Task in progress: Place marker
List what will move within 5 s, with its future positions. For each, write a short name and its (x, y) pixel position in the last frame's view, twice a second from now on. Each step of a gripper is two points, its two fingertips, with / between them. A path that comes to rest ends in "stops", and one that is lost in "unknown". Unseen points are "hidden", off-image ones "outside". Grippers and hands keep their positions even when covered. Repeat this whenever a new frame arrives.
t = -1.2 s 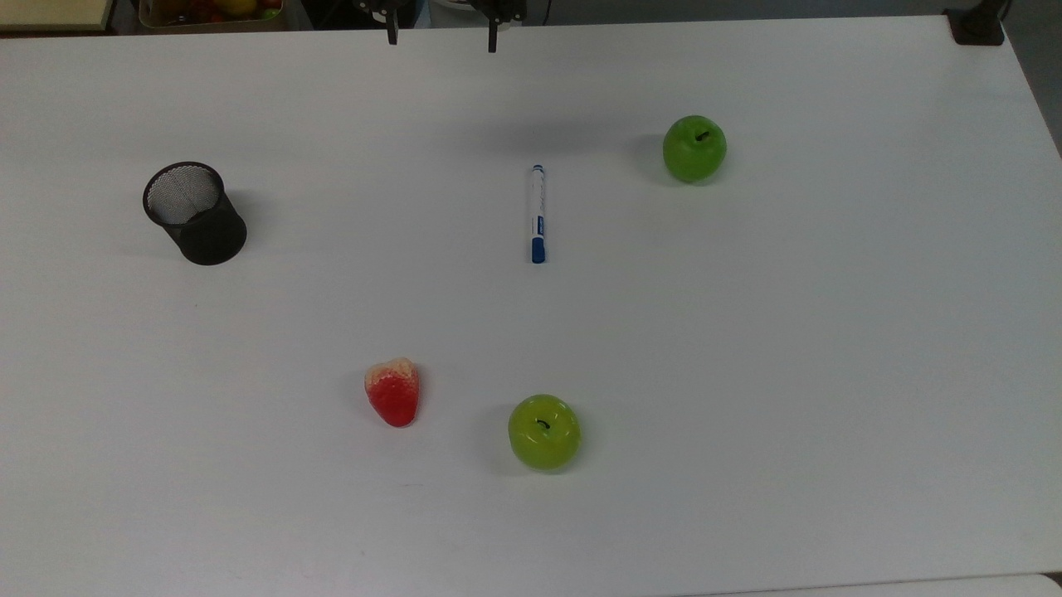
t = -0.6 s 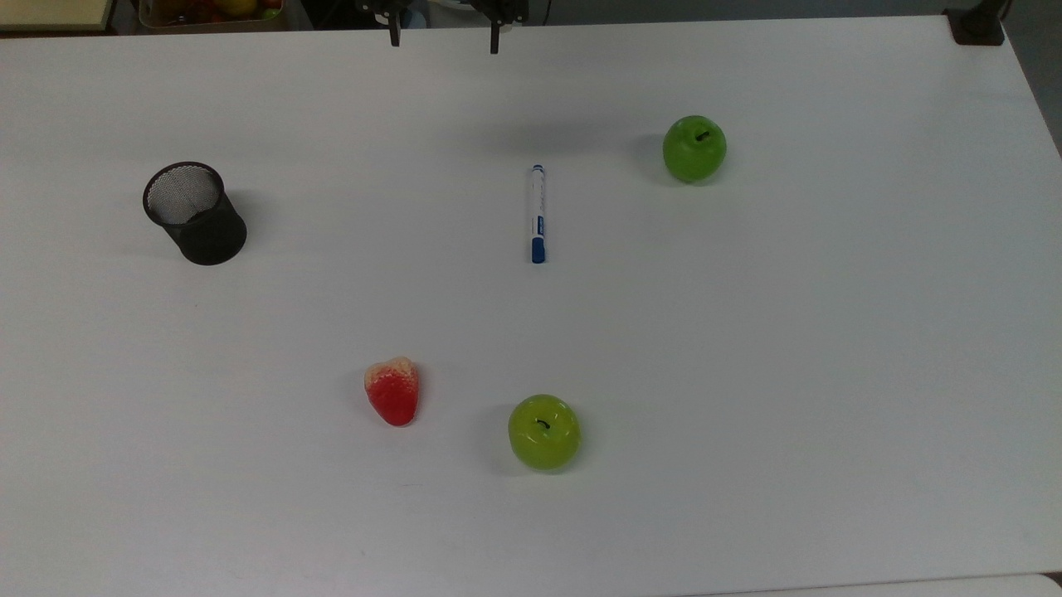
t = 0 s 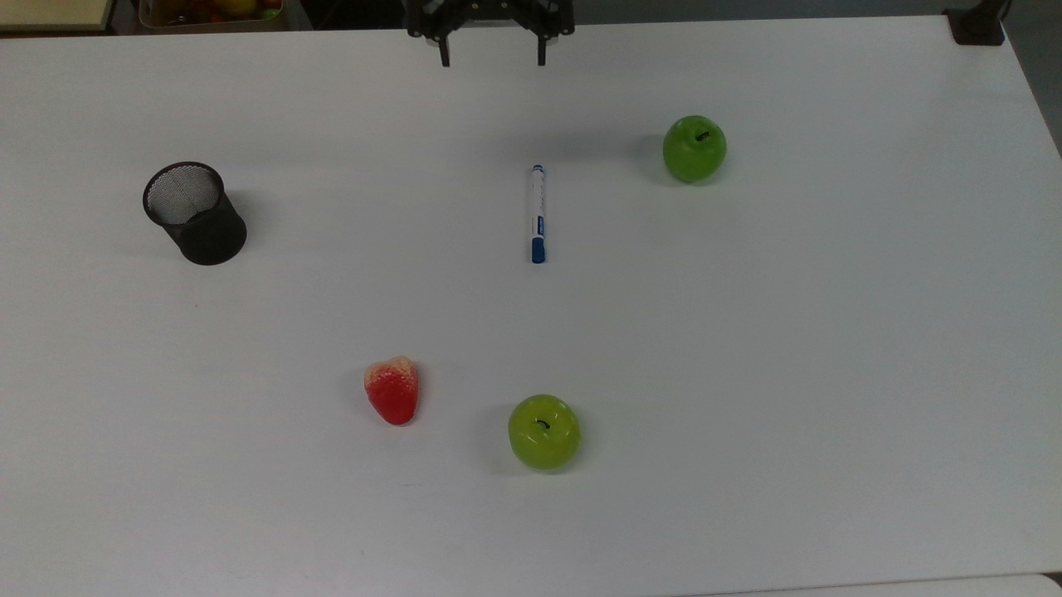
white marker with blue cap: (538, 214) (538, 214) (538, 214) (538, 214) (538, 214) (536, 214) (534, 210) (526, 176) (496, 121) (420, 98) (297, 104)
black two-finger gripper: (446, 66)/(541, 65) (471, 134)/(562, 131) (478, 186)/(560, 182) (486, 217)/(561, 215) (501, 244)/(562, 244) (519, 251)/(546, 251) (523, 249)/(539, 249) (512, 216)/(530, 217) (478, 160)/(499, 163) (395, 138)/(419, 142) (269, 144)/(293, 148)

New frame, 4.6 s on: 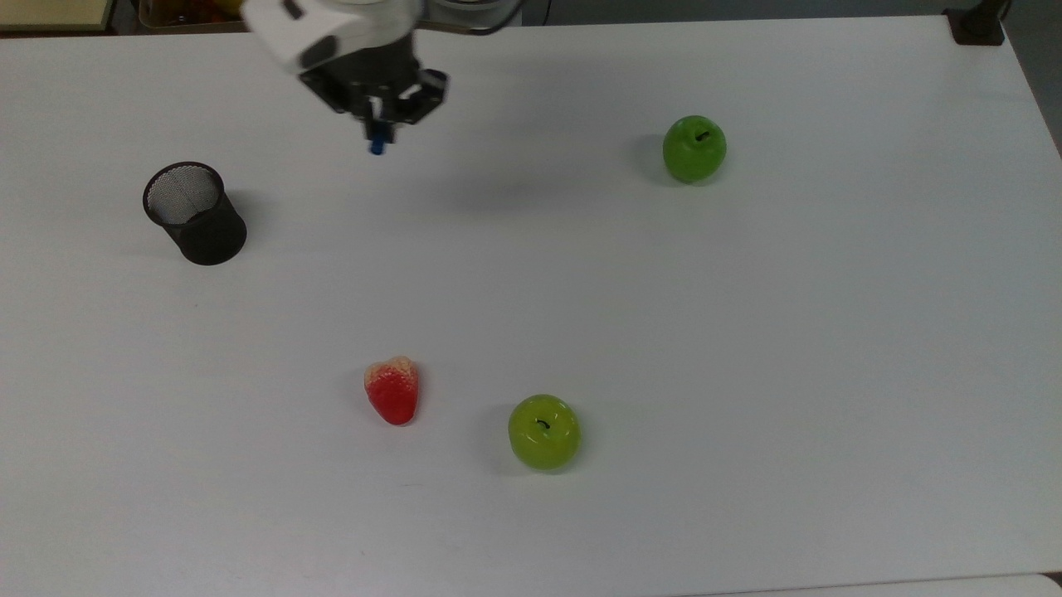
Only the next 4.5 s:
white marker with blue cap: (395, 98) (270, 106) (188, 127) (152, 163) (154, 191) (165, 203) (168, 208) (180, 211) (190, 214) (191, 214)
black two-finger gripper: (368, 138)/(392, 143) (242, 146)/(266, 150) (157, 164)/(179, 167) (117, 193)/(138, 198) (117, 217)/(138, 224) (129, 230)/(149, 237) (124, 230)/(154, 240) (102, 218)/(176, 245) (95, 214)/(184, 247) (145, 205)/(238, 233)

